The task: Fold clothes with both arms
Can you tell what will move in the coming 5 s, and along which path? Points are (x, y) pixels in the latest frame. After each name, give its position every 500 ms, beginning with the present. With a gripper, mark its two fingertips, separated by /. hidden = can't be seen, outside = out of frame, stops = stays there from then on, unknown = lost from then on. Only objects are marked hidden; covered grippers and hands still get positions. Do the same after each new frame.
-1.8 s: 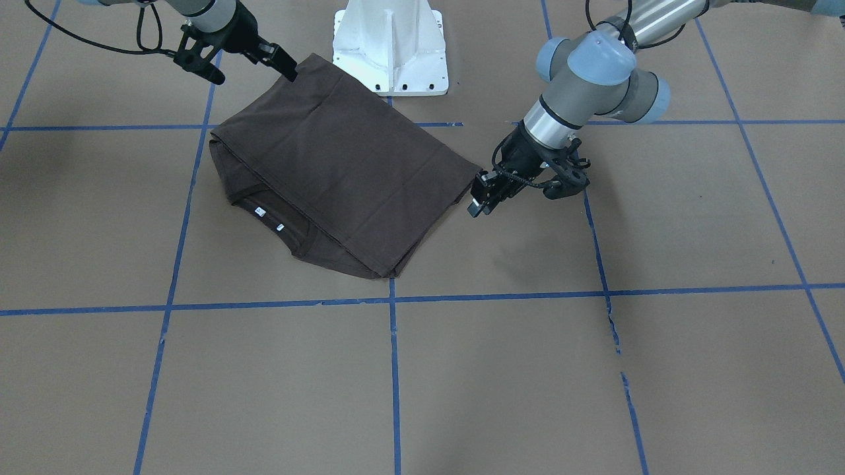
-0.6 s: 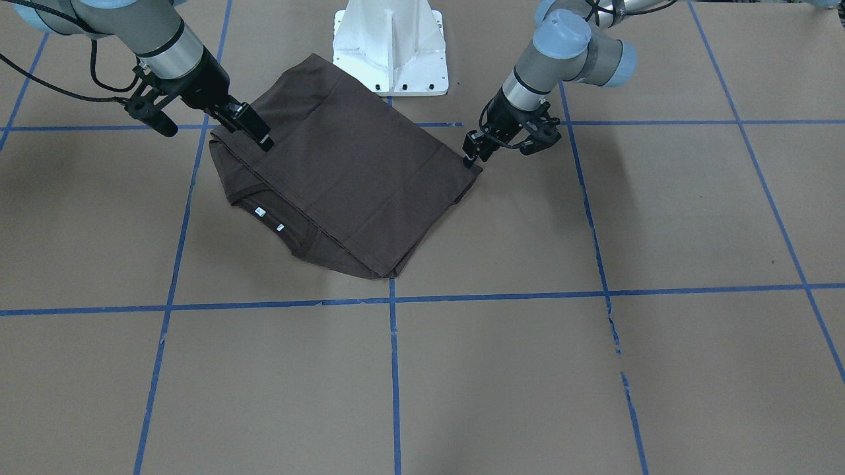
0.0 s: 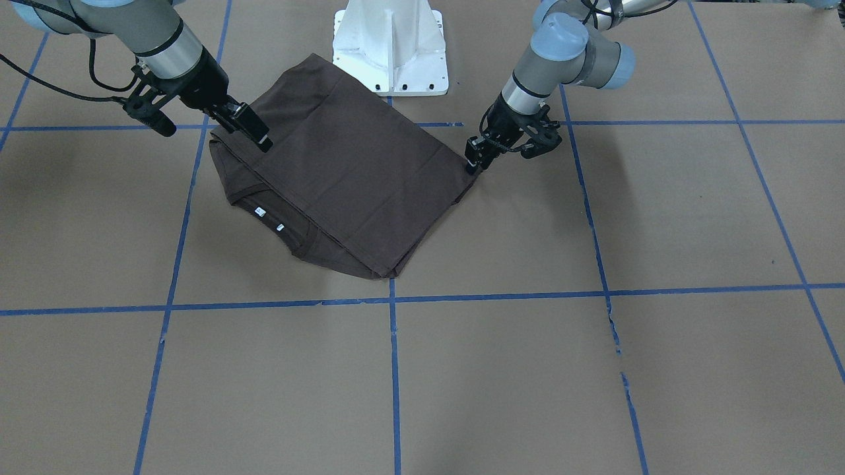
dark brown T-shirt: (338, 172) (338, 172) (359, 202) (383, 236) (406, 270) stops
robot's left gripper: (481, 170)/(468, 174) (475, 174)/(475, 174) (496, 209)/(496, 209) (503, 321)/(503, 321) (504, 321)/(491, 325) (512, 291)/(494, 295) (512, 290)/(494, 293) (511, 289)/(493, 293) (511, 289)/(493, 292) (510, 288)/(492, 291) (487, 236)/(470, 239)
robot's right gripper: (268, 149)/(236, 132) (265, 152)/(234, 135) (268, 153)/(236, 136) (280, 158)/(248, 142) (332, 165)/(301, 151) (358, 178)/(331, 163) (353, 175)/(329, 162) (352, 172)/(330, 160) (345, 170)/(335, 164) (341, 165)/(340, 164) (344, 156)/(343, 155)

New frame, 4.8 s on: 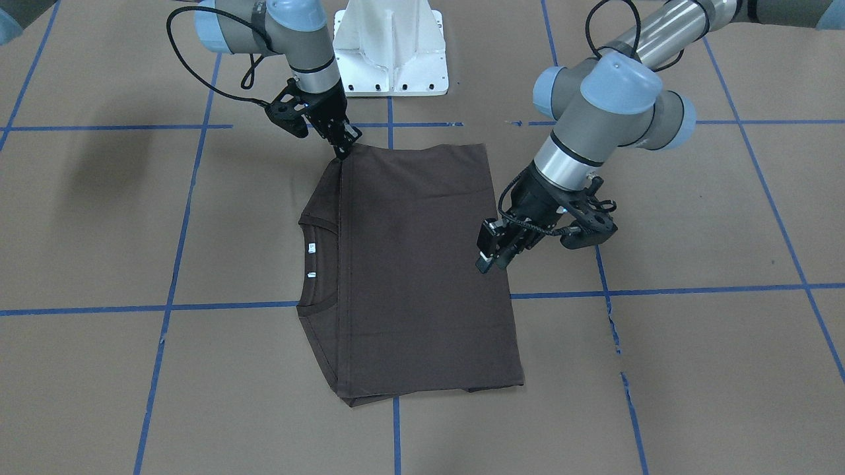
dark brown T-shirt: (409, 273) (409, 272) (408, 272) (408, 272) (407, 269) (403, 252) (399, 235) (397, 238) (399, 252) (403, 269) (405, 280)
robot's left gripper: (497, 266)/(480, 270) (484, 185)/(469, 188) (488, 160)/(474, 164) (492, 158)/(478, 163) (485, 153)/(475, 158) (474, 147)/(474, 148) (460, 108)/(460, 108) (462, 151)/(461, 151) (488, 220)/(488, 221) (504, 285)/(503, 286) (560, 338)/(534, 349)
robot's right gripper: (343, 158)/(343, 157) (344, 153)/(343, 153) (343, 153)/(342, 152) (343, 153)/(342, 152) (344, 152)/(343, 152) (345, 149)/(344, 149) (330, 121)/(329, 120) (323, 160)/(322, 159) (338, 233)/(337, 232) (360, 298)/(359, 297) (322, 384)/(299, 364)

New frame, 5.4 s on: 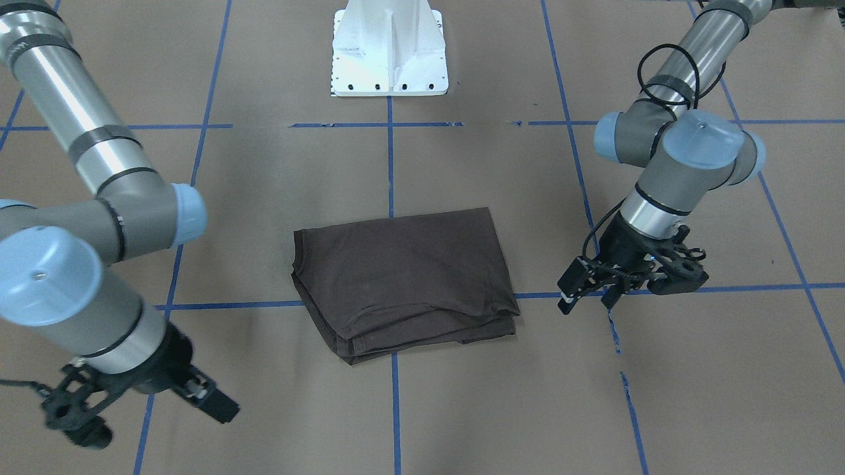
robot's left gripper: (607, 308)/(566, 312) (800, 312)/(742, 301) outside outside outside/(838, 190) outside/(837, 185) stops
robot's right gripper: (230, 414)/(190, 384) (11, 421)/outside outside outside outside outside outside outside outside outside outside

